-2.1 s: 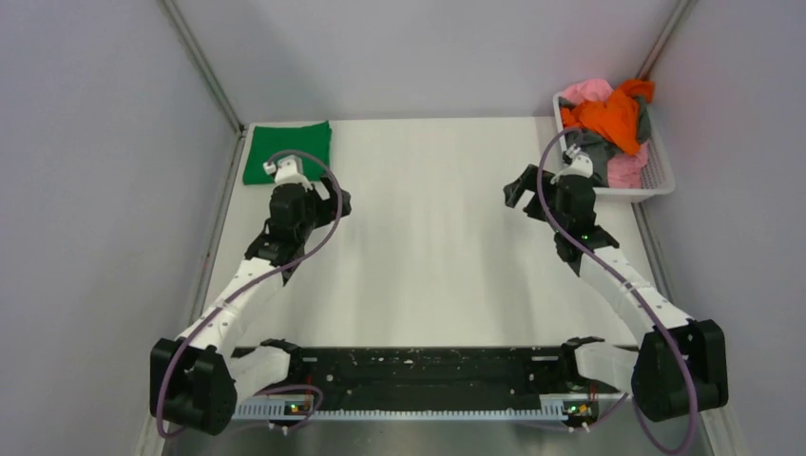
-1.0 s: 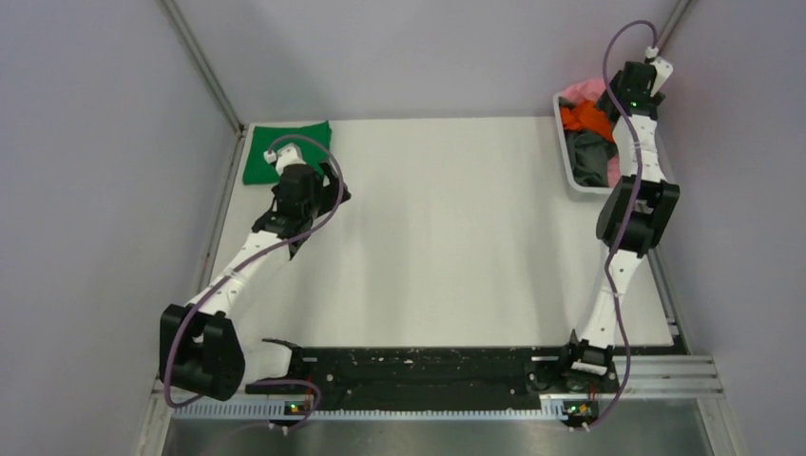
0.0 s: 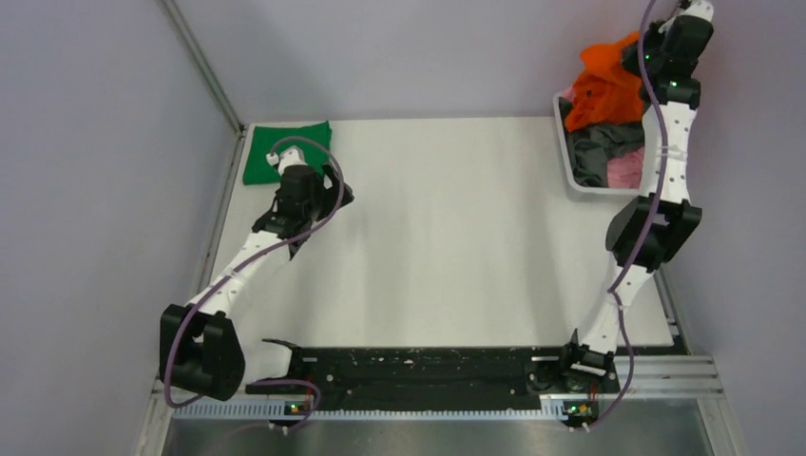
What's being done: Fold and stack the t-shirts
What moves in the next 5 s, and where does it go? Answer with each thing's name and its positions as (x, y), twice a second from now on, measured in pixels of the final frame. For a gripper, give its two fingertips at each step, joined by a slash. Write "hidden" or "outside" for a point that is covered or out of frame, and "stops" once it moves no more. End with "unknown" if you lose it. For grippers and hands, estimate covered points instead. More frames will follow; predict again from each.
orange t-shirt: (611, 86) (491, 58) (441, 232) (441, 236) (441, 236) (440, 236) (439, 230) (433, 179) (429, 136) (433, 168) (424, 222)
robot's left gripper: (319, 206)/(349, 189) (310, 205)/(340, 188) (297, 216)/(327, 197) (355, 232)/(379, 221) (376, 253)/(393, 248) (389, 242)/(389, 242) (386, 215)/(386, 215) (339, 118)/(339, 118) (257, 48)/(257, 48) (259, 10)/(259, 10) (352, 105)/(368, 103)
robot's right gripper: (621, 51)/(622, 51) (495, 1)/(495, 1) (488, 182)/(511, 187) (499, 201)/(528, 205) (507, 211)/(536, 219) (501, 218)/(525, 225) (499, 215)/(499, 215) (539, 105)/(539, 105) (599, 41)/(599, 41) (597, 23)/(598, 22) (505, 117)/(512, 118)

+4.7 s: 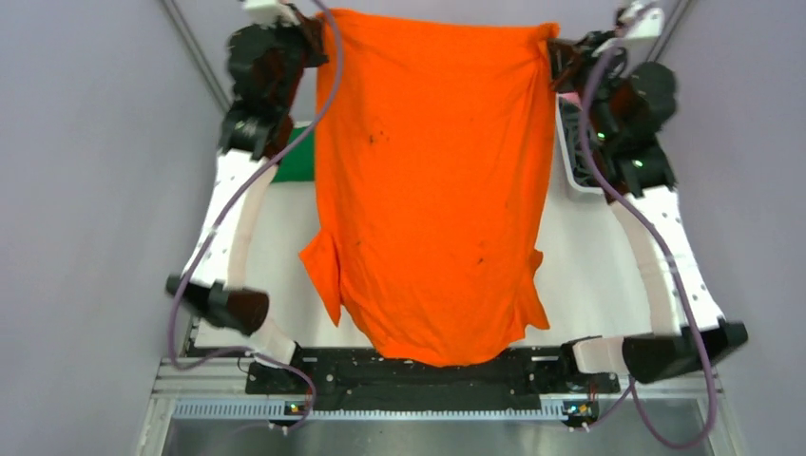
orange t-shirt: (432, 191) (417, 249) (417, 249) (419, 238) (421, 229) (423, 237) stops
robot's left gripper: (318, 21)/(318, 21) (350, 141)/(380, 136) (365, 195)/(395, 186) (364, 211)/(392, 198) (425, 167)/(448, 158) (394, 155)/(421, 149) (380, 153)/(405, 142) (389, 147)/(412, 135) (418, 137)/(435, 124) (395, 131)/(419, 119) (368, 211)/(393, 197)
robot's right gripper: (548, 40)/(549, 40) (492, 150)/(519, 154) (443, 143)/(468, 143) (451, 185)/(476, 185) (444, 282)/(469, 277) (471, 215)/(499, 218) (479, 215)/(506, 220) (489, 212)/(517, 220) (497, 215)/(525, 224) (489, 199)/(516, 208) (489, 201)/(516, 210)

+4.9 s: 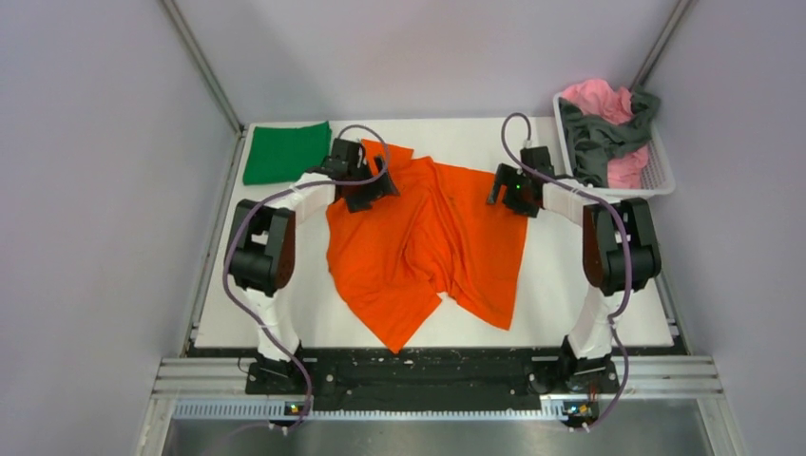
orange t-shirt: (424, 238) (427, 226) (428, 219) (428, 216) (428, 215) (428, 215) (428, 215) (428, 216) (425, 221) (425, 232) (428, 224)
robot's left gripper: (371, 205)/(397, 192) (357, 183)/(381, 169) (363, 165)/(388, 154) (342, 217)/(373, 206) (318, 312)/(351, 297) (325, 311)/(344, 301) (340, 308)/(344, 306) (343, 311)/(343, 311) (341, 318)/(341, 318) (344, 337)/(344, 337) (373, 258)/(373, 258)
robot's right gripper: (488, 203)/(515, 212) (499, 183)/(525, 194) (508, 171)/(535, 181) (503, 192)/(534, 201) (517, 227)/(550, 240) (524, 236)/(558, 250) (532, 254)/(566, 270) (534, 283)/(555, 295) (542, 284)/(542, 284) (537, 297)/(538, 298) (533, 265)/(533, 265)

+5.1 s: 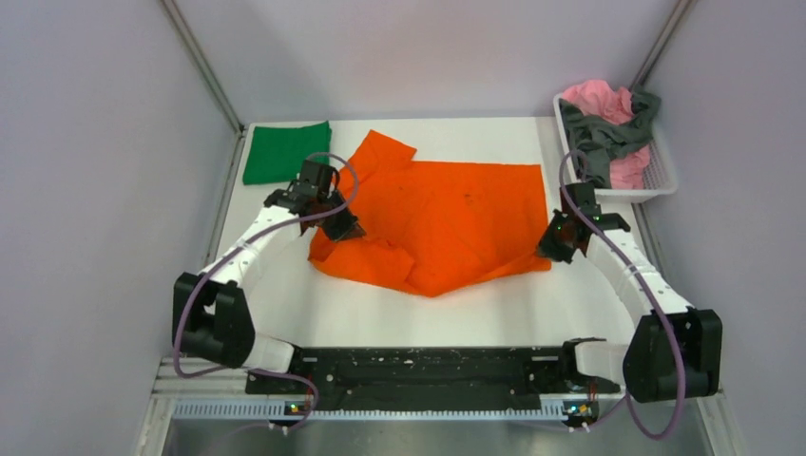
orange t-shirt: (429, 219) (430, 211) (431, 208) (430, 211) (430, 231) (433, 250) stops
robot's left gripper: (364, 233)/(364, 233) (354, 193)/(354, 193) (337, 180)/(364, 163) (346, 235)/(374, 218) (336, 274)/(363, 255) (327, 232)/(357, 213) (349, 152)/(378, 144) (366, 167)/(386, 166) (378, 172)/(378, 172) stops
robot's right gripper: (539, 254)/(540, 254) (545, 229)/(546, 229) (535, 212)/(559, 225) (492, 228)/(518, 238) (502, 264)/(527, 276) (511, 240)/(544, 254) (520, 213)/(553, 227) (530, 214)/(563, 228) (534, 214)/(564, 227) (534, 193)/(552, 201) (541, 205)/(551, 210)

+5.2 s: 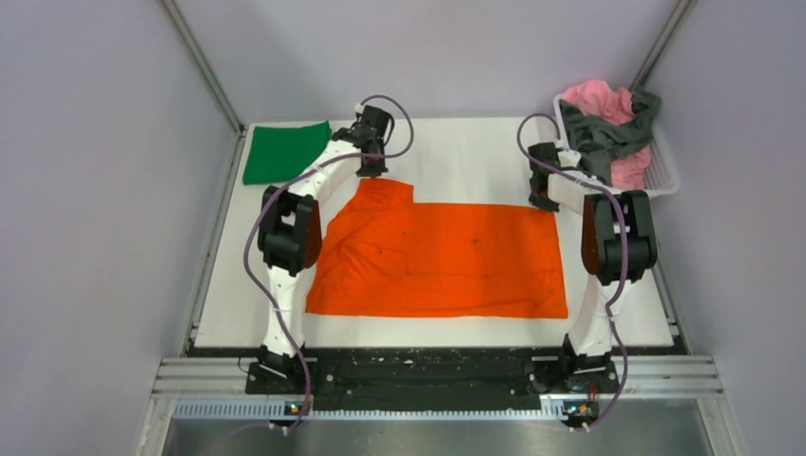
orange t-shirt: (433, 254) (434, 259) (437, 270) (437, 275) (437, 276) (437, 276) (444, 249) (451, 235) stops
robot's left gripper: (373, 175)/(373, 175) (367, 201)/(367, 201) (349, 230)/(349, 230) (344, 280)/(346, 279) (330, 303)/(362, 288) (352, 266)/(382, 250) (402, 171)/(425, 156) (448, 152)/(464, 134) (418, 154)/(442, 138) (404, 304)/(433, 300) (419, 327)/(426, 326)
robot's right gripper: (546, 207)/(546, 208) (544, 213)/(545, 213) (552, 219)/(553, 219) (553, 231)/(554, 231) (539, 243)/(575, 257) (494, 239)/(524, 248) (459, 289)/(488, 289) (431, 312)/(457, 302) (454, 287)/(486, 278) (490, 298)/(522, 302) (495, 316)/(512, 318)

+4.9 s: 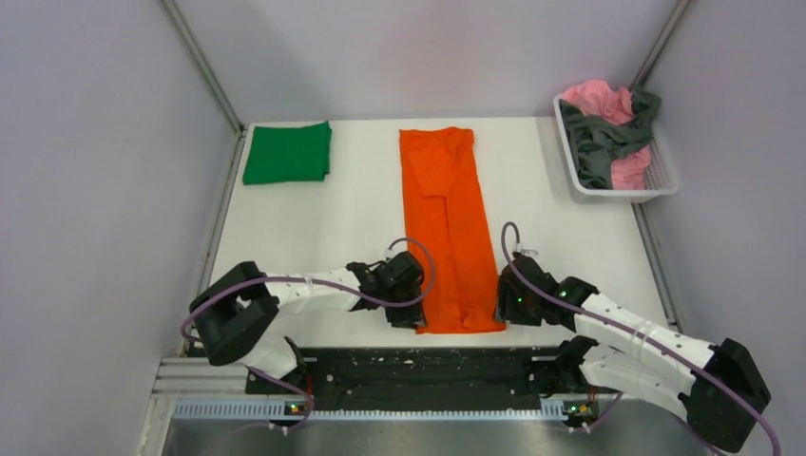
orange t-shirt: (450, 232) (450, 233) (447, 224) (445, 201) (445, 195) (445, 195) (445, 195) (445, 195) (445, 195) (445, 212) (445, 228)
robot's left gripper: (417, 327)/(426, 325) (422, 329)/(422, 329) (429, 284)/(429, 284) (413, 227)/(414, 227) (408, 206)/(410, 204) (382, 190)/(409, 178) (390, 259)/(419, 248) (404, 258)/(417, 253) (411, 257)/(412, 257) (406, 282)/(406, 282) (411, 255)/(411, 255)
robot's right gripper: (495, 315)/(514, 317) (497, 323)/(500, 324) (483, 283)/(483, 283) (476, 225)/(476, 225) (474, 203)/(475, 203) (464, 187)/(494, 193) (479, 242)/(508, 248) (486, 249)/(501, 254) (488, 253)/(492, 254) (495, 272)/(495, 272) (498, 254)/(498, 254)

